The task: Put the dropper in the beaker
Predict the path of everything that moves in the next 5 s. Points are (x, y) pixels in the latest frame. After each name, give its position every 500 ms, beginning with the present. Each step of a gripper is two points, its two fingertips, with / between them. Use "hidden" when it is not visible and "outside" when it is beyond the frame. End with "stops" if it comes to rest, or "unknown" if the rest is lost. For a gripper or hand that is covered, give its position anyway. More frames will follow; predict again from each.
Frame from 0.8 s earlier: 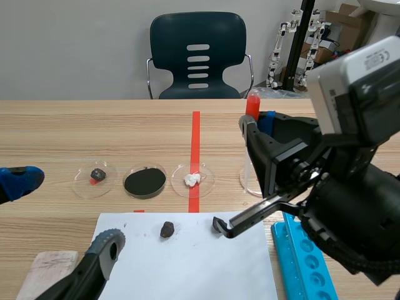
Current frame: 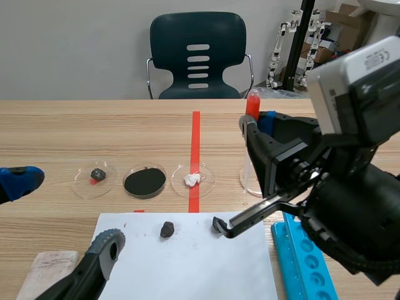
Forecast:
clear plastic dropper with red tape: (249, 136) (300, 127) (349, 116) (380, 107) (388, 108) (394, 108) (381, 119) (369, 130) (362, 146) (359, 152) (357, 152)
robot's right gripper: (252, 119)/(255, 118) (298, 109)/(301, 108) (366, 93)/(368, 92) (397, 90)/(399, 89) outside outside outside (379, 109)/(381, 109) (376, 131)/(378, 131) (373, 126)/(374, 126) (371, 131)/(373, 130)

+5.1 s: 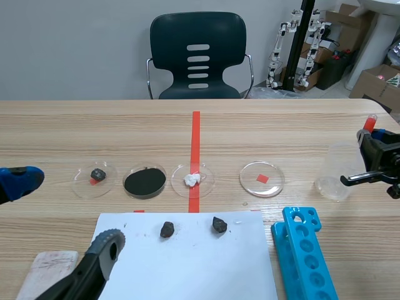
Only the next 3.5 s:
clear plastic dropper with red tape: (356, 152) (349, 159) (341, 157) stops
robot's right gripper: (371, 131)/(373, 130) (355, 134)/(389, 127) (348, 135)/(396, 126) (348, 136)/(395, 127) stops

